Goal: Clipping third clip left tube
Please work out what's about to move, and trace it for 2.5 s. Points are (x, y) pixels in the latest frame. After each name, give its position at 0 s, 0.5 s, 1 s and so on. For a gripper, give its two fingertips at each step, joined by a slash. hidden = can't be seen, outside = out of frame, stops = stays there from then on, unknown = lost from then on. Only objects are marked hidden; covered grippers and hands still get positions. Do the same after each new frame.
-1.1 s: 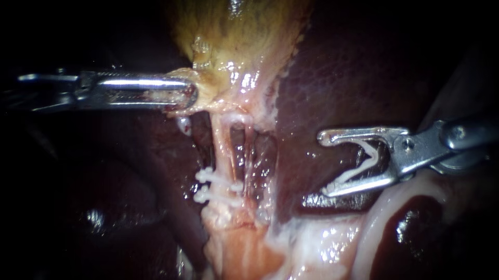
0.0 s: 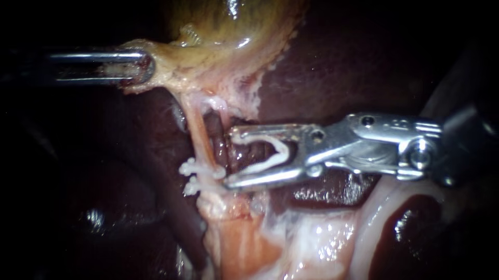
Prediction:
white surgical clip: (264, 157) (240, 146) (216, 140) (196, 139) (196, 140) (199, 142)
right gripper: (232, 132)/(225, 184) (211, 122)/(203, 169) (188, 119)/(180, 164) (167, 118)/(157, 164) (163, 123)/(153, 163) (163, 130)/(156, 159)

